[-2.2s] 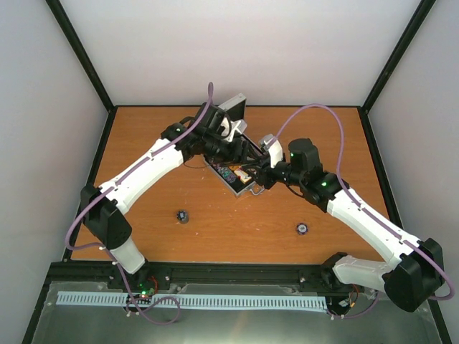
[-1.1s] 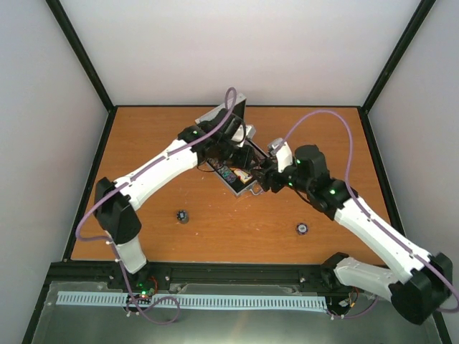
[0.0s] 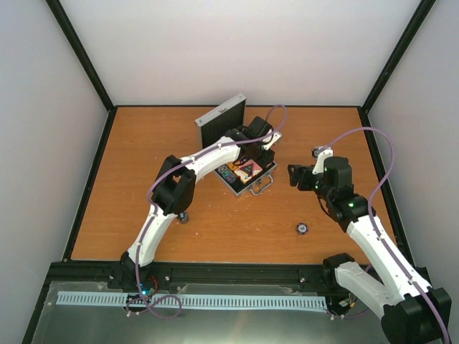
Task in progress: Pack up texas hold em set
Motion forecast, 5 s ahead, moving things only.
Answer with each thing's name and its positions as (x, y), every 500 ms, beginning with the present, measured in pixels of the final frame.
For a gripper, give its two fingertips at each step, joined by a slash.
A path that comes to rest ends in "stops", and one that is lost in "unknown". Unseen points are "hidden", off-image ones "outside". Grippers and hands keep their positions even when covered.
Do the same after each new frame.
black poker chip stack: (183, 216) (183, 216) (183, 216) (183, 216) (183, 216) (183, 216) (183, 216) (185, 214) (196, 203) (237, 174) (242, 171)
robot's left gripper: (266, 157)/(272, 161) (265, 158)/(270, 163) (262, 156)/(272, 164) (246, 151)/(263, 163) (177, 204)/(202, 206) (173, 209)/(194, 210) (173, 215)/(189, 216) (177, 215)/(188, 216) (190, 198)/(200, 199) (230, 169)/(239, 173) (236, 165)/(245, 170)
robot's right gripper: (290, 166)/(311, 167) (289, 165)/(310, 166) (289, 165)/(309, 166) (293, 161)/(318, 164) (293, 165)/(320, 170) (291, 167)/(317, 173) (291, 168)/(317, 174) (291, 167)/(316, 174) (284, 151)/(310, 156) (260, 158)/(280, 166) (241, 161)/(258, 170)

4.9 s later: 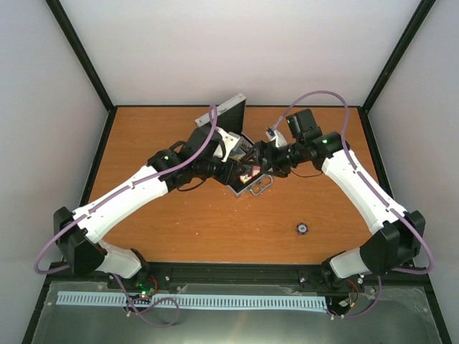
black poker chip stack: (242, 171) (243, 171) (243, 171) (243, 171) (244, 170) (248, 168) hidden hidden hidden (237, 185) (237, 185)
robot's left gripper: (235, 165)/(244, 170) (236, 165)/(245, 171) (234, 167)/(243, 173) (234, 167)/(243, 173) (225, 157)/(247, 173) (188, 156)/(214, 160) (185, 157)/(211, 161) (185, 160)/(211, 166) (185, 162)/(211, 168) (185, 162)/(210, 168) (186, 162)/(212, 163)
robot's right gripper: (242, 162)/(260, 171) (237, 162)/(249, 170) (234, 166)/(243, 171) (234, 168)/(240, 171) (236, 166)/(243, 169) (242, 166)/(249, 172) (235, 174)/(241, 180) (237, 175)/(242, 182) (232, 173)/(242, 184) (241, 153)/(257, 168) (286, 190)/(309, 200)

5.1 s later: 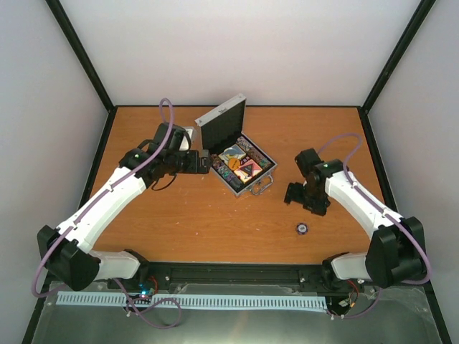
purple poker chip stack: (302, 229) (302, 229) (302, 229) (301, 227) (301, 226) (289, 215) (267, 197) (245, 179) (245, 178) (245, 176) (246, 173)
robot's left gripper: (186, 160)/(212, 161) (184, 163)/(211, 162) (184, 164)/(211, 162) (185, 164)/(211, 163) (184, 164)/(210, 162) (203, 160)/(225, 156) (237, 173)/(252, 167) (247, 177)/(256, 173) (245, 178)/(253, 177) (248, 178)/(251, 177) (242, 173)/(245, 174)
robot's right gripper: (288, 202)/(312, 211) (291, 222)/(313, 230) (290, 227)/(309, 234) (292, 227)/(308, 233) (297, 230)/(308, 233) (279, 194)/(289, 195) (248, 181)/(256, 175) (245, 182)/(253, 175) (245, 183)/(252, 176) (244, 184)/(254, 174) (255, 186)/(276, 173)

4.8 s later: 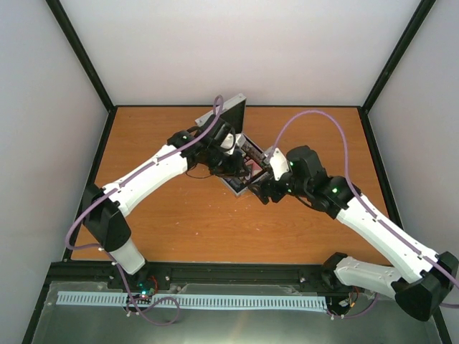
robot's left gripper: (244, 174)/(248, 174) (242, 182)/(246, 184) (241, 182)/(244, 184) (239, 182)/(243, 184) (239, 181)/(242, 184) (239, 181)/(242, 184) (239, 182)/(242, 185) (238, 184)/(241, 187) (233, 186)/(236, 189) (241, 176)/(244, 179) (240, 179)/(242, 182)
robot's right gripper: (249, 186)/(267, 171) (264, 183)/(287, 175) (268, 180)/(291, 173) (268, 179)/(292, 173) (269, 179)/(293, 172) (269, 179)/(293, 172) (269, 179)/(293, 172) (270, 180)/(294, 175) (264, 184)/(287, 181) (266, 179)/(290, 178) (268, 178)/(291, 178)

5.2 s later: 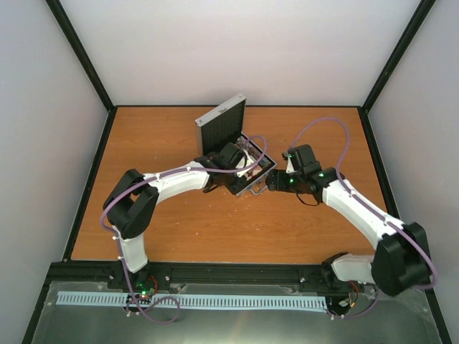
robot's right gripper: (267, 181)/(287, 183) (268, 183)/(281, 187) (267, 181)/(277, 183) stops

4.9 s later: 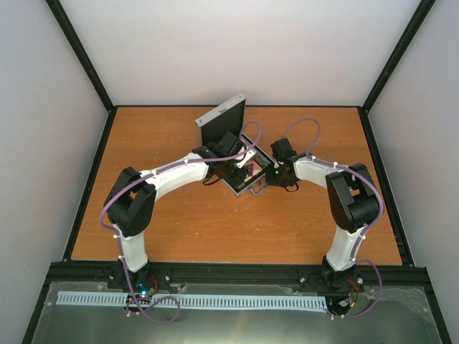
robot's left gripper: (242, 174)/(244, 176) (242, 182)/(242, 182) (244, 182)/(244, 182) (243, 184)/(243, 184) (242, 180)/(246, 182) (230, 186)/(234, 188) (235, 179)/(239, 181) (236, 181)/(240, 183) (237, 183)/(239, 184) (237, 185)/(238, 186) (240, 182)/(242, 183)

